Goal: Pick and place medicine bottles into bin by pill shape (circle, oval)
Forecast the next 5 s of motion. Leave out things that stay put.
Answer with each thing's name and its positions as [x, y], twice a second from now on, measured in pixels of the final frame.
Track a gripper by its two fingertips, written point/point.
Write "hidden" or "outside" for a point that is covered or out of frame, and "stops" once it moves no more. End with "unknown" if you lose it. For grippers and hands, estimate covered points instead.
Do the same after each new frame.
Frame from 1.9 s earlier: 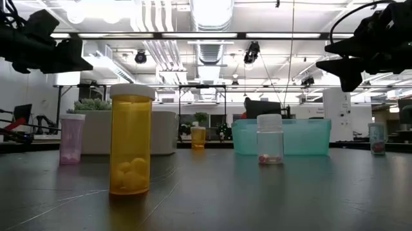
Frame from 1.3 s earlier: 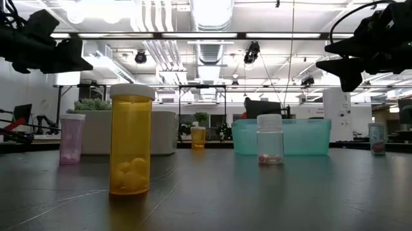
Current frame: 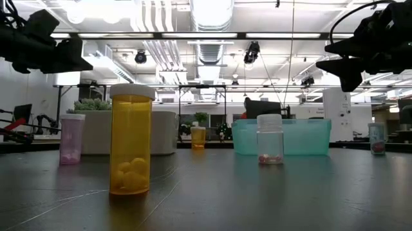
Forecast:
left gripper: [93, 68]/[85, 67] [93, 68]/[85, 67] [92, 69]/[87, 65] [90, 71]/[90, 63] [88, 72]/[93, 60] [85, 75]/[92, 63] [94, 67]/[99, 52] [109, 26]/[109, 8] outside outside outside
right gripper: [315, 64]/[324, 49] [315, 64]/[324, 49] [315, 59]/[324, 44] [315, 52]/[323, 37] [315, 44]/[321, 29] [325, 16]/[333, 6] [318, 2]/[326, 0] [285, 0]/[294, 0] [281, 7]/[284, 0] [283, 3]/[286, 0] [283, 3]/[286, 0]

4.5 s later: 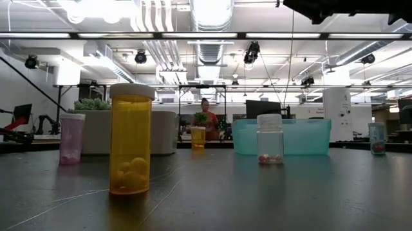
purple pill bottle: [71, 139] [71, 139] [71, 139] [71, 139] [71, 139] [100, 111] [128, 83] [196, 47] [221, 37] [225, 37] [234, 62]
left gripper: outside outside [72, 63]/[90, 57] [69, 99]/[84, 101] [81, 119]/[59, 118] [108, 99]/[89, 96] [134, 78]/[119, 75] [196, 39]/[184, 38] [219, 28]/[209, 29] [224, 26]/[214, 28] [217, 19]/[213, 14]
right gripper: [283, 3]/[286, 0] [283, 3]/[286, 0] [283, 3]/[286, 0] [283, 3]/[286, 0] [283, 3]/[286, 0] [278, 9]/[281, 3] [273, 14]/[275, 6] [246, 28]/[256, 19] [232, 37]/[226, 43] [229, 40]/[223, 47] [237, 68]/[239, 72]

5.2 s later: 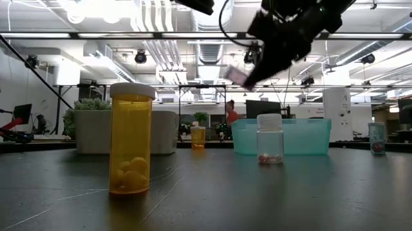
purple pill bottle: [240, 78] [272, 112] hidden hidden hidden hidden hidden hidden hidden hidden hidden
left gripper: [211, 14]/[212, 5] [209, 21]/[211, 12] [204, 28]/[207, 20] [202, 23]/[205, 13] [197, 24]/[200, 12] [174, 42]/[180, 28] [78, 45]/[84, 31] outside outside outside outside
right gripper: [243, 87]/[248, 89] [277, 116]/[281, 116] [273, 128]/[279, 127] [266, 142]/[273, 141] [261, 132]/[270, 130] [249, 95]/[253, 93] [245, 64]/[247, 59] [248, 56]/[249, 52] [246, 56]/[248, 52] [246, 58]/[248, 54] [245, 59]/[247, 55]

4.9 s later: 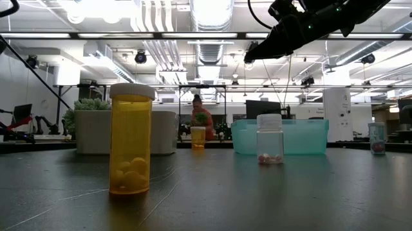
amber pill bottle: hidden hidden [147, 51] [137, 78] hidden hidden hidden hidden hidden hidden hidden
left gripper: outside outside [151, 42]/[137, 46] [141, 72]/[129, 72] [127, 122]/[118, 119] [123, 132]/[115, 128] [122, 135]/[112, 131] [124, 133]/[113, 129] [141, 108]/[134, 103] [174, 60]/[176, 51] [199, 33]/[197, 19]
right gripper: [245, 59]/[247, 55] [245, 59]/[247, 55] [245, 59]/[247, 55] [244, 60]/[246, 56] [244, 60]/[246, 56] [244, 60]/[246, 56] [244, 60]/[246, 56] [244, 61]/[246, 56] [246, 62]/[247, 58] [254, 59]/[253, 55] [274, 37]/[272, 34]

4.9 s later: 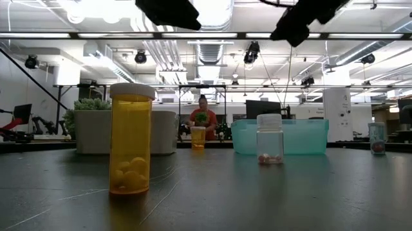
clear pill bottle with white cap: [270, 139] [270, 139] [270, 139] [270, 139] [269, 139] [267, 131] [219, 87] [168, 85] [141, 107] hidden hidden
left gripper: [200, 29]/[198, 15] [194, 48]/[194, 35] [192, 41]/[190, 30] [179, 29]/[177, 18] [168, 23]/[166, 11] [157, 23]/[154, 12] [145, 17]/[143, 7] [136, 15]/[134, 5] [131, 15]/[130, 5] stops
right gripper: [272, 39]/[270, 36] [279, 28]/[277, 25] [272, 77]/[272, 55] [281, 123]/[264, 117] [273, 130]/[263, 123] [269, 123]/[262, 116] [220, 78]/[220, 75] [167, 76]/[171, 75] [142, 99]/[147, 98] [145, 120]/[151, 118] [146, 127]/[154, 124]

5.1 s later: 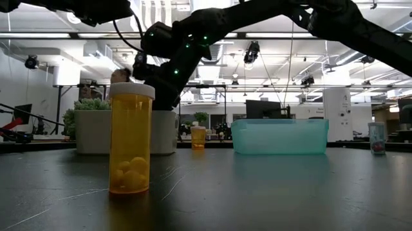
left gripper: [133, 15]/[131, 5] [133, 15]/[131, 5] [134, 14]/[133, 4] [137, 13]/[136, 4] [143, 12]/[142, 3] [159, 14]/[161, 3] [170, 47]/[175, 40] [165, 65]/[175, 62] [176, 72]/[187, 68] [195, 101]/[208, 99] [193, 119]/[207, 118]
right gripper: [147, 128]/[154, 126] [171, 103]/[176, 97] [196, 81]/[198, 73] [220, 64]/[222, 55] [244, 44]/[248, 34] [261, 23]/[265, 13] [262, 46]/[267, 48] [266, 78]/[274, 81] [260, 79]/[267, 80] [263, 73]/[267, 71] [267, 76]/[271, 76]

